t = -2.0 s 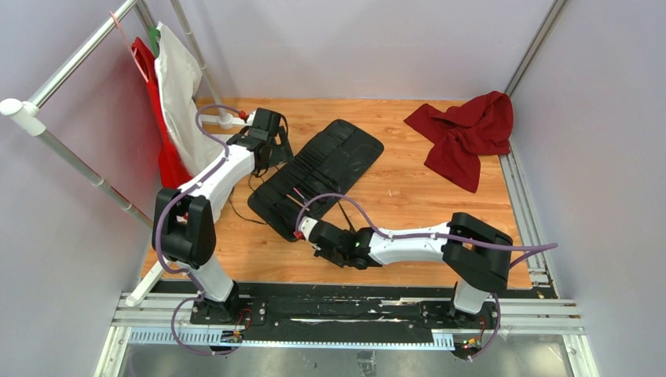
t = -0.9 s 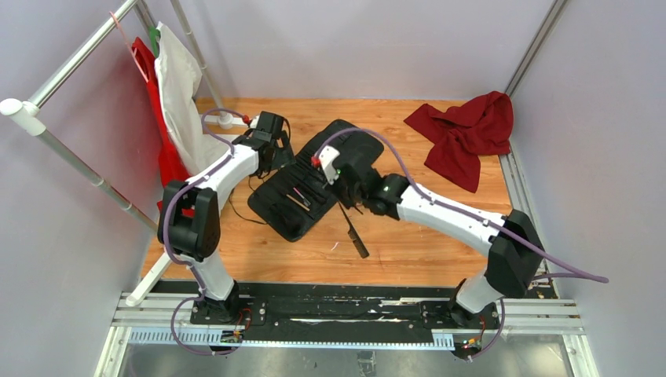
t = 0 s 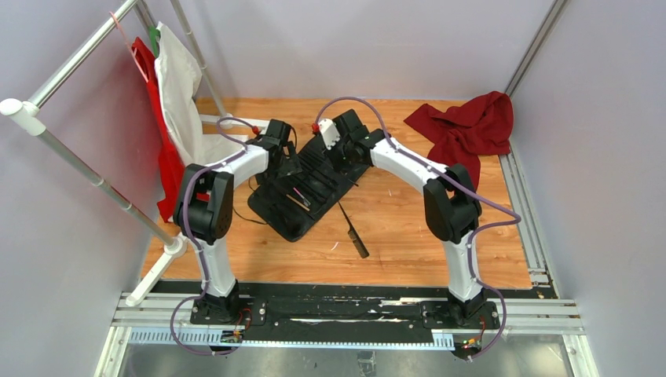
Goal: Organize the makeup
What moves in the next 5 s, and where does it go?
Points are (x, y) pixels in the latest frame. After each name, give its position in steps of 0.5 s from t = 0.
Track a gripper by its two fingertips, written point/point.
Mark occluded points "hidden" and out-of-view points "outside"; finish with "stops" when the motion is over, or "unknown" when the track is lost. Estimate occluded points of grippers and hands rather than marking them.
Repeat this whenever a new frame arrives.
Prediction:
thin black makeup brush: (346, 175) (347, 174) (352, 173) (352, 177) (348, 187) (348, 190) (348, 190) (347, 190) (347, 191) hidden hidden
robot's right gripper: (335, 169)/(335, 169) (337, 169)/(337, 169) (340, 171)/(341, 171) (342, 166)/(349, 159) (349, 186)/(356, 179) (347, 184)/(354, 177) (341, 190)/(348, 182) (341, 192)/(347, 186) (345, 189)/(345, 189) (336, 155)/(336, 155) (348, 176)/(348, 176)

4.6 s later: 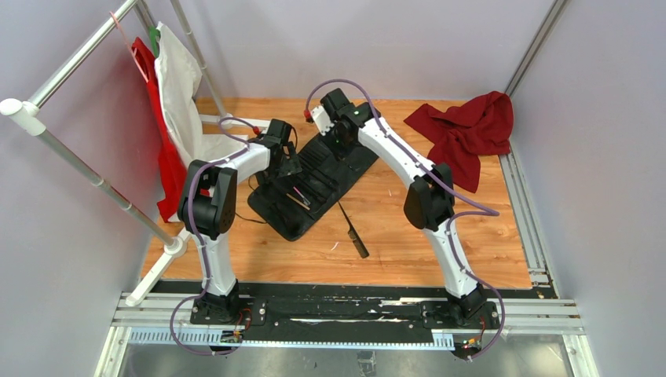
thin black makeup brush: hidden hidden (351, 183) (349, 181) (347, 179) (350, 175) (355, 171) (360, 171) (364, 173) (369, 177) (375, 180)
robot's left gripper: (270, 181)/(294, 173) (269, 180)/(294, 172) (269, 180)/(294, 172) (269, 180)/(294, 172) (269, 180)/(294, 172) (269, 180)/(294, 172) (269, 177)/(293, 167) (275, 138)/(297, 125) (290, 136)/(309, 121) (304, 134)/(321, 119) (316, 136)/(332, 121)
robot's right gripper: (338, 158)/(338, 158) (348, 176)/(348, 176) (349, 185)/(349, 185) (347, 183)/(347, 183) (344, 180)/(344, 180) (345, 178)/(345, 178) (351, 171)/(351, 171) (355, 167)/(355, 167) (361, 168)/(361, 168) (365, 172)/(365, 172) (371, 174)/(371, 174)

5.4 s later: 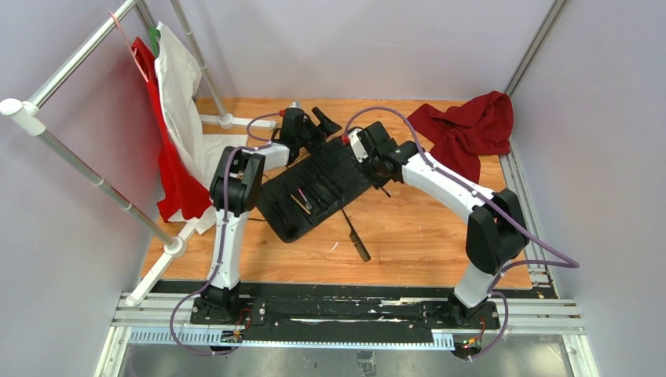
thin black makeup brush: (379, 184) (378, 193) (372, 197) (363, 193) (363, 195) (361, 196) (359, 196) (357, 195) (353, 190) (350, 186) (344, 180)
robot's left gripper: (327, 140)/(342, 127) (332, 147)/(346, 133) (311, 136)/(324, 120) (306, 151)/(320, 134) (306, 155)/(320, 138) stops
robot's right gripper: (375, 180)/(375, 180) (374, 188)/(374, 188) (367, 194)/(367, 194) (360, 190)/(360, 190) (361, 196)/(361, 196) (358, 196)/(358, 196) (357, 196)/(357, 196) (356, 195)/(356, 195) (351, 187)/(351, 187) (347, 184)/(347, 184) (345, 183)/(345, 183)

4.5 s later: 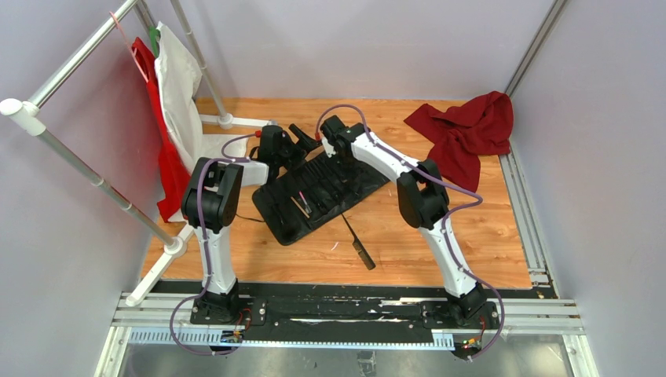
black makeup brush roll: (322, 186) (318, 182) (314, 178) stops
thin black makeup brush: (350, 185) (344, 180) (338, 174) (337, 172) (336, 171) (336, 172) (336, 173) (336, 173) (336, 173) hidden hidden
robot's left gripper: (308, 159)/(321, 143) (308, 159)/(322, 143) (308, 158)/(322, 142) (309, 157)/(322, 142) (309, 158)/(322, 142) (308, 158)/(321, 142) (302, 147)/(317, 131) (304, 156)/(319, 142) (330, 171)/(348, 164) (349, 197)/(369, 196) (354, 214)/(375, 215)
robot's right gripper: (347, 184)/(347, 184) (345, 183)/(345, 183) (334, 172)/(334, 172) (331, 171)/(338, 166) (335, 169)/(342, 164) (346, 166)/(354, 160) (347, 211)/(354, 205) (347, 224)/(355, 218) (364, 233)/(372, 228) (375, 254)/(384, 248) (376, 261)/(384, 256)

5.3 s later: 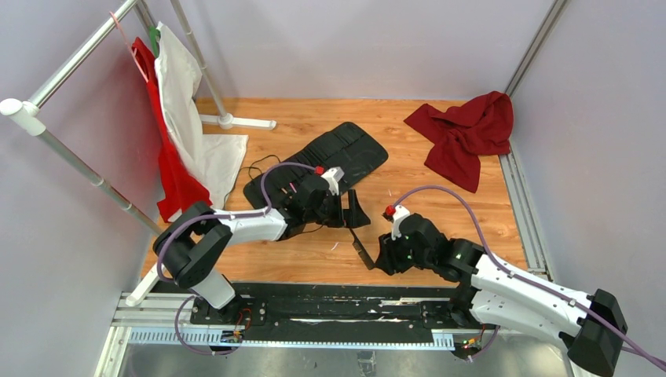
robot's left gripper: (351, 220)/(371, 221) (355, 226)/(372, 226) (359, 221)/(374, 221) (366, 216)/(381, 215) (364, 215)/(379, 214) (362, 213)/(377, 212) stops
robot's right gripper: (376, 263)/(384, 258) (378, 265)/(386, 260) (378, 265)/(386, 260) (378, 265)/(387, 260) (375, 267)/(383, 263) (367, 268)/(376, 264) (364, 267)/(374, 264) (367, 269)/(377, 268) (363, 268)/(373, 269) stops

